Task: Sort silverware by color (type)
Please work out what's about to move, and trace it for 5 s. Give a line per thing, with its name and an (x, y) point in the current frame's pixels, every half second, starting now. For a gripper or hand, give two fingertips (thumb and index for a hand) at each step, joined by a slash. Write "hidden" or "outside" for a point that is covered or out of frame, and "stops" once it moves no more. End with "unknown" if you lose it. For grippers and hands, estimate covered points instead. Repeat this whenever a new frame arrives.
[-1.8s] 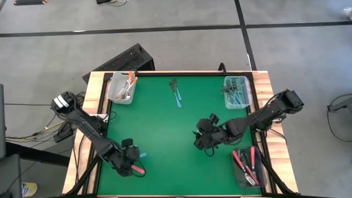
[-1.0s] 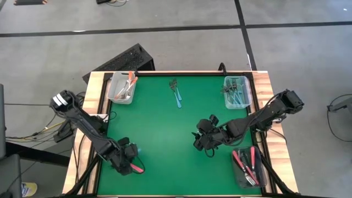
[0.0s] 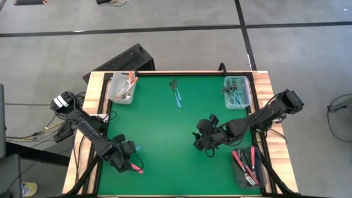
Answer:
blue-handled fork: (128, 152) (128, 152) (127, 152) (127, 151) (133, 147) (146, 137) (156, 133) (162, 132) (190, 115) (220, 97) (228, 90)
pink-handled fork: (130, 163) (130, 163) (130, 162) (129, 161) (129, 159) stops
robot's left gripper: (128, 152)/(129, 154) (128, 152)/(128, 152) (128, 148)/(128, 149) (123, 148)/(124, 151) (135, 146)/(135, 146) (150, 133)/(150, 133) (161, 129)/(161, 129) (163, 130)/(164, 130) (164, 131)/(165, 134) (164, 130)/(165, 134) (161, 128)/(163, 131)
robot's right gripper: (192, 133)/(197, 126) (192, 132)/(197, 124) (192, 132)/(197, 125) (192, 133)/(197, 126) (187, 135)/(192, 129) (165, 140)/(169, 132) (163, 132)/(167, 124) (166, 127)/(166, 126) (179, 117)/(180, 117) (220, 88)/(220, 88) (232, 87)/(233, 86)

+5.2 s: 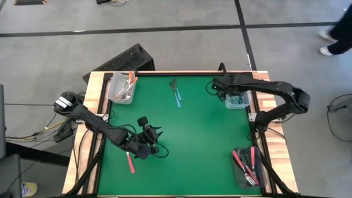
pink-handled fork: (129, 156) (129, 156) (129, 156) (127, 159) (125, 160) (124, 161) (124, 162) (124, 163) (138, 151) (157, 144) (164, 138)
robot's left gripper: (161, 128)/(163, 131) (155, 126)/(156, 129) (142, 143)/(143, 146) (129, 157)/(131, 159) (133, 160)/(135, 163) (122, 161)/(122, 165) (124, 159)/(123, 162) (125, 158)/(124, 160) (136, 151)/(136, 152) (156, 142)/(156, 142) (162, 134)/(161, 135)
robot's right gripper: (233, 89)/(235, 87) (226, 91)/(233, 87) (213, 104)/(219, 99) (194, 120)/(200, 115) (188, 123)/(193, 118) (185, 126)/(189, 120) (185, 128)/(189, 122) (185, 128)/(189, 122) (182, 131)/(186, 125) (172, 139)/(175, 133) (170, 140)/(172, 133)

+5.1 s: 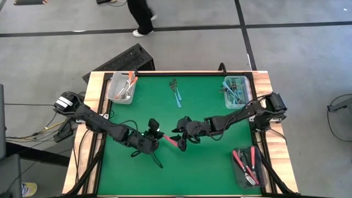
pink-handled fork: (165, 137) (170, 138) (171, 137) (191, 142) (211, 146) (228, 151) (234, 157) (239, 162) (243, 166) stops
robot's left gripper: (163, 134)/(163, 134) (170, 135)/(169, 136) (170, 134)/(170, 135) (172, 129)/(172, 132) (169, 117)/(170, 121) (169, 115)/(171, 119) (169, 115)/(171, 118) (169, 115)/(171, 118) (171, 115)/(172, 119) (170, 118)/(171, 122) (156, 120)/(158, 124)
robot's right gripper: (170, 138)/(172, 132) (172, 142)/(173, 136) (172, 141)/(174, 136) (178, 136)/(178, 135) (207, 143)/(208, 142) (240, 164)/(241, 163) (247, 170)/(248, 169) (248, 172)/(251, 168) (238, 161)/(243, 157) (209, 150)/(213, 145) (184, 127)/(188, 122)

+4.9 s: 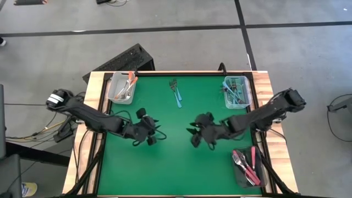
hand on the right: outside outside outside outside outside outside (178, 197)/(179, 189) (174, 196)/(173, 186) (180, 193)/(174, 181) (189, 193)/(183, 181) (197, 194)/(194, 181)
robot's left gripper: (160, 121)/(161, 125) (153, 122)/(155, 126) (152, 122)/(154, 126) (148, 121)/(150, 125) (148, 121)/(150, 125) (146, 121)/(148, 124) (143, 121)/(145, 124) (142, 123)/(144, 126) (142, 121)/(144, 124) (142, 118)/(145, 120) (144, 119)/(147, 121)
robot's right gripper: (188, 130)/(191, 125) (176, 113)/(181, 110) (177, 98)/(181, 95) (174, 96)/(177, 93) (172, 94)/(175, 91) (176, 92)/(179, 89) (180, 94)/(179, 90) (180, 89)/(176, 88) (180, 88)/(176, 87) (178, 89)/(175, 87) (176, 78)/(177, 75)

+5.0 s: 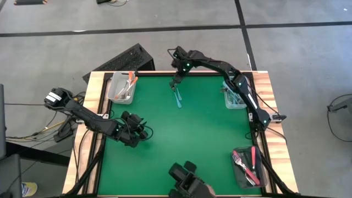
blue-handled fork: (175, 95) (175, 95) (175, 95) (175, 95) (175, 95) (175, 95) (176, 95) (176, 96) (176, 99) (176, 100) (175, 102)
hand on the left: outside outside outside outside outside (159, 197)/(161, 190) (158, 196)/(162, 189) (157, 195)/(158, 188) (158, 196)/(157, 189) (158, 197)/(152, 187) (157, 197)/(146, 184)
robot's left gripper: (144, 119)/(147, 121) (148, 113)/(151, 115) (165, 98)/(166, 102) (176, 95)/(177, 98) (174, 89)/(173, 93) (175, 87)/(174, 91) (176, 90)/(174, 93) (174, 92)/(174, 92) (175, 94)/(174, 95) (178, 93)/(175, 96) (172, 98)/(172, 99)
robot's right gripper: (176, 78)/(177, 75) (178, 87)/(180, 85) (182, 82)/(183, 80) (196, 95)/(197, 92) (205, 118)/(206, 115) (202, 120)/(203, 117) (202, 116)/(203, 113) (202, 119)/(203, 116) (202, 122)/(203, 119) stops

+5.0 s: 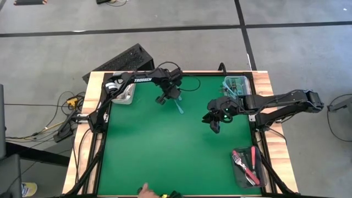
blue-handled fork: (175, 102) (175, 103) (174, 105) (174, 106) (174, 106) (175, 106) (183, 107) (191, 108) (193, 109) (194, 111) (225, 90)
hand on the left: (157, 197)/(146, 184) (155, 197)/(146, 187) (153, 197)/(145, 189) (155, 197)/(148, 188) (157, 197)/(151, 187) (157, 197)/(153, 189) outside outside outside outside outside
robot's left gripper: (172, 98)/(172, 99) (170, 102)/(169, 104) (171, 101)/(169, 104) (173, 101)/(170, 105) (175, 101)/(172, 104) (173, 103)/(172, 103) (180, 107)/(180, 107) (194, 107)/(194, 107) (192, 110)/(192, 110) (192, 114)/(193, 116) (189, 119)/(190, 125)
robot's right gripper: (202, 122)/(203, 119) (202, 124)/(203, 121) (203, 126)/(204, 123) (204, 129)/(205, 126) (205, 131)/(206, 128) (205, 132)/(206, 128) (208, 117)/(211, 115) (199, 119)/(202, 115) (193, 110)/(196, 106) (193, 105)/(193, 104) (224, 84)/(224, 84)

